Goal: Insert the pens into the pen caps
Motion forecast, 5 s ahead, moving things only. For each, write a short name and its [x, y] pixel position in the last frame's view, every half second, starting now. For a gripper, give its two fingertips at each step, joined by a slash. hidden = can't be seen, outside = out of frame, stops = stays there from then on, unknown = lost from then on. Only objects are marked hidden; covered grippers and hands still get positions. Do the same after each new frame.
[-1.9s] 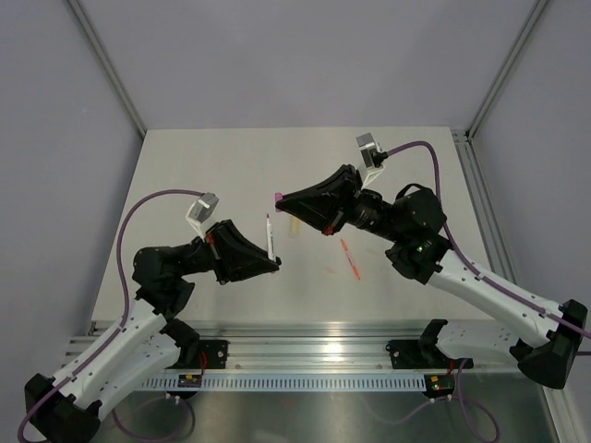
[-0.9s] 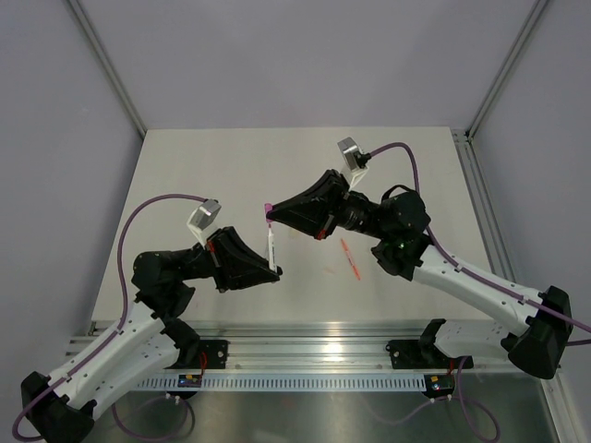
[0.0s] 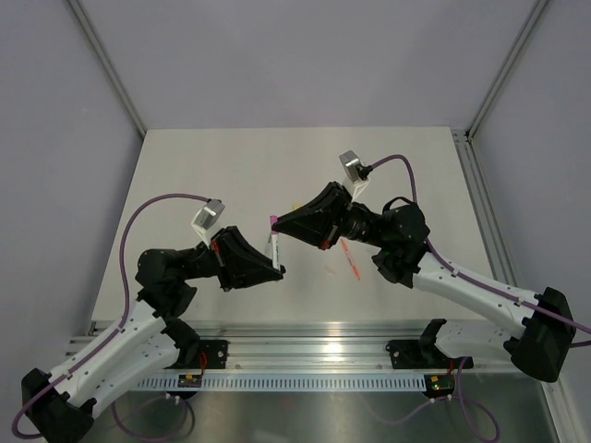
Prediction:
white pen body: [276, 251] [276, 255] [277, 265] [278, 272] [277, 277] [271, 276] [266, 275] [268, 270] [270, 264] stops
pink pen cap: [273, 225] [275, 231] [277, 243] [278, 250] [273, 256] [261, 256] [251, 254] [251, 250] [253, 245] [257, 246] [260, 247]
robot's left gripper: [283, 269]/[282, 270] [284, 273]/[283, 274] [282, 285]/[282, 287] [285, 292]/[284, 293] [286, 297]/[286, 298] [286, 302]/[285, 303] [284, 294]/[283, 295] [282, 293]/[282, 294] [284, 279]/[284, 280] stops
robot's right gripper: [274, 222]/[274, 222] [274, 227]/[274, 227] [276, 242]/[276, 242] [277, 247]/[277, 247] [271, 256]/[271, 256] [277, 262]/[277, 262] [276, 284]/[276, 284] [281, 287]/[281, 287] [293, 281]/[298, 267] [274, 259]/[285, 239] [267, 262]/[275, 246]

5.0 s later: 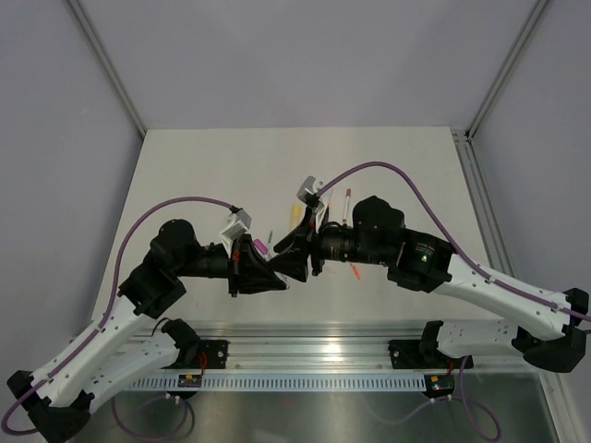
white pen body: [273, 266] [274, 267] [277, 268] [287, 270] [290, 266] [296, 260] [297, 258] [295, 261] [294, 263] stops
pink pen cap: [260, 246] [262, 248] [267, 247] [279, 249] [286, 244] [295, 239] [296, 237] [294, 240] [294, 243] stops
robot's left gripper: [286, 282]/[286, 284] [287, 283]/[287, 284] [287, 284]/[287, 286] [294, 275]/[293, 282] [300, 276]/[299, 279] [305, 277]/[304, 282] [307, 276]/[307, 278] [303, 277]/[303, 280] [302, 283]/[302, 285] stops
robot's right gripper: [266, 263]/[274, 248] [263, 263]/[265, 258] [267, 261]/[268, 258] [278, 261]/[279, 259] [282, 256]/[283, 254] [291, 251]/[292, 249] [293, 250]/[294, 248] [303, 264]/[313, 247] [290, 228]/[302, 214] [283, 235]/[291, 225] [280, 239]/[284, 234]

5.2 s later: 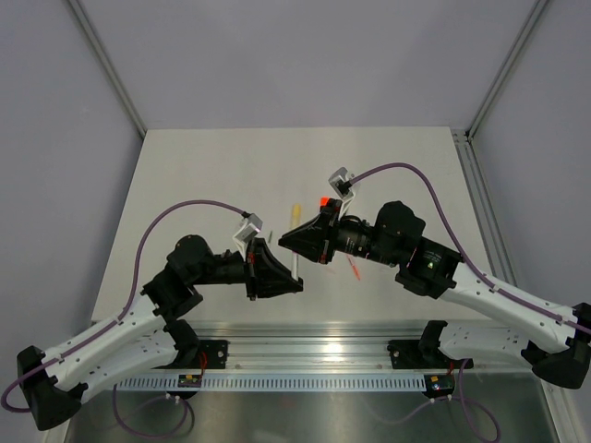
white pen body: [295, 266] [296, 270] [296, 279] [295, 283] [291, 287] [287, 291] [284, 296] [284, 301] [286, 295] [292, 286] [296, 277]
pink pen cap: [295, 246] [296, 251] [297, 259] [299, 263] [296, 266] [292, 269] [289, 275] [290, 279] [293, 275] [296, 266] [298, 256]
robot's left gripper: [303, 283]/[303, 286] [304, 288]/[304, 290] [303, 297]/[303, 299] [298, 299]/[298, 302] [294, 305]/[294, 307] [291, 307]/[291, 309] [287, 311]/[287, 313] [285, 313]/[285, 315] [284, 311]/[284, 313] [295, 308]/[295, 309] [304, 275]/[304, 277]
robot's right gripper: [281, 238]/[282, 237] [282, 246]/[284, 244] [281, 256]/[282, 253] [283, 260]/[284, 257] [273, 265]/[273, 264] [275, 269]/[275, 268] [279, 274]/[279, 273] [274, 279]/[275, 278] [274, 289]/[275, 288] [283, 286]/[285, 285] [294, 258]/[307, 248]

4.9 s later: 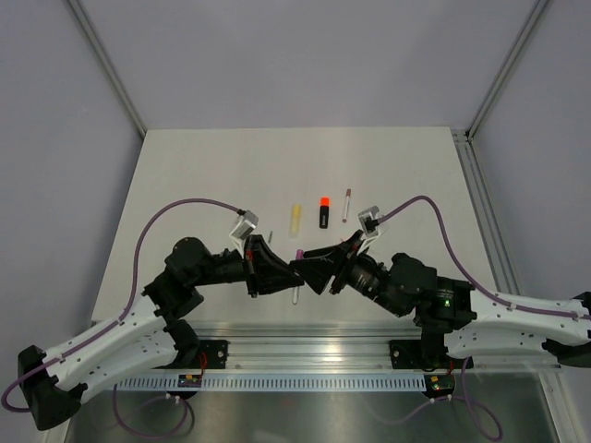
white pen body: [296, 279] [294, 267] [299, 260] [298, 258] [296, 254] [296, 253] [296, 253] [296, 253] [297, 254] [295, 257] [292, 258]
pink pen cap: [299, 258] [293, 246] [299, 239] [304, 237] [301, 233] [299, 232] [299, 232] [299, 232] [299, 232] [294, 236] [291, 238]
robot's left gripper: [304, 277]/[304, 279] [300, 264]/[300, 266] [306, 257]/[307, 259] [305, 256]/[305, 258] [304, 251]/[304, 254] [303, 251]/[304, 253] [303, 256]/[304, 260] [304, 259]/[305, 266] [308, 261]/[308, 263] [307, 264]/[307, 267] [302, 263]/[303, 266]
robot's right gripper: [291, 261]/[304, 253] [313, 283]/[320, 270] [305, 274]/[311, 265] [295, 281]/[300, 269] [288, 281]/[291, 272] [288, 276]/[288, 276] [291, 275]/[291, 275] [289, 275]/[289, 275] [290, 277]/[290, 277] [301, 285]/[306, 270] [297, 234]/[308, 219]

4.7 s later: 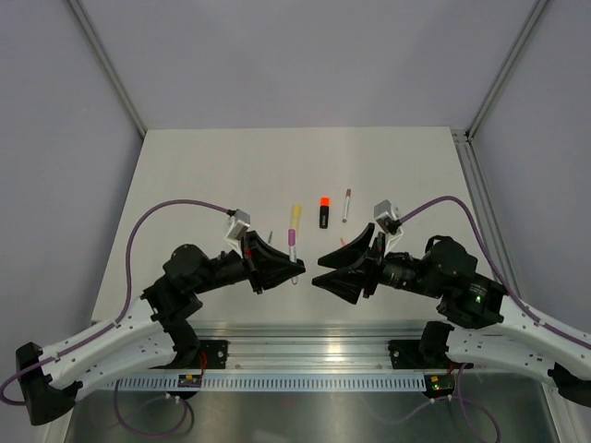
white pen body: [293, 258] [291, 258] [290, 258] [291, 262] [292, 271] [289, 280] [286, 289] [283, 298] [280, 308] [282, 305] [287, 289]
pink pen cap: [292, 237] [290, 238] [289, 239] [290, 242] [292, 251] [291, 260] [289, 269] [288, 279] [286, 289] [290, 285] [295, 268]
robot's left gripper: [304, 263]/[304, 266] [301, 263]/[302, 266] [301, 263]/[302, 266] [301, 266]/[302, 269] [301, 275]/[302, 278] [300, 283]/[300, 286] [294, 293]/[295, 296] [290, 302]/[291, 305] [288, 306]/[289, 308] [288, 305]/[289, 308] [306, 272]/[306, 275]
robot's right gripper: [312, 277]/[317, 259] [279, 229]/[292, 217] [280, 232]/[288, 225] [285, 236]/[285, 235] [285, 245]/[285, 245] [283, 254]/[283, 254] [281, 267]/[282, 267] [283, 278]/[283, 278] [278, 285]/[278, 284] [279, 292]/[279, 291] [298, 257]/[310, 247]

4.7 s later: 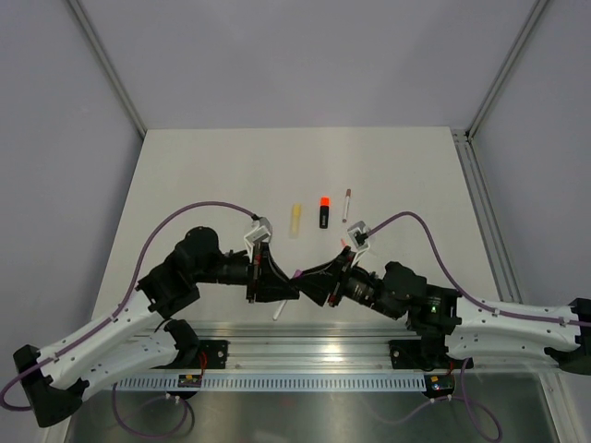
white pen body: [285, 297] [289, 282] [292, 267] [294, 258] [294, 257] [293, 254] [291, 248] [288, 246] [285, 246] [283, 247] [277, 248]
pink pen cap: [295, 277] [294, 261] [293, 244] [292, 235] [292, 235] [291, 232] [290, 226] [287, 224] [285, 224] [283, 225] [278, 226]
robot's left gripper: [299, 290]/[299, 292] [302, 265]/[302, 268] [302, 247]/[302, 250] [305, 249]/[305, 252] [304, 248]/[305, 250] [289, 247]/[296, 268] [277, 251]/[286, 278] [298, 263]/[300, 272] [299, 267]/[300, 270] [292, 266]/[293, 269] [287, 266]/[288, 268]
robot's right gripper: [289, 282]/[295, 276] [304, 263]/[313, 248] [292, 282]/[299, 270] [291, 269]/[295, 262] [289, 263]/[289, 262] [288, 260]/[288, 260] [288, 251]/[288, 251] [283, 253]/[283, 253] [283, 252]/[283, 252] [281, 258]/[289, 248] [290, 239]/[304, 223]

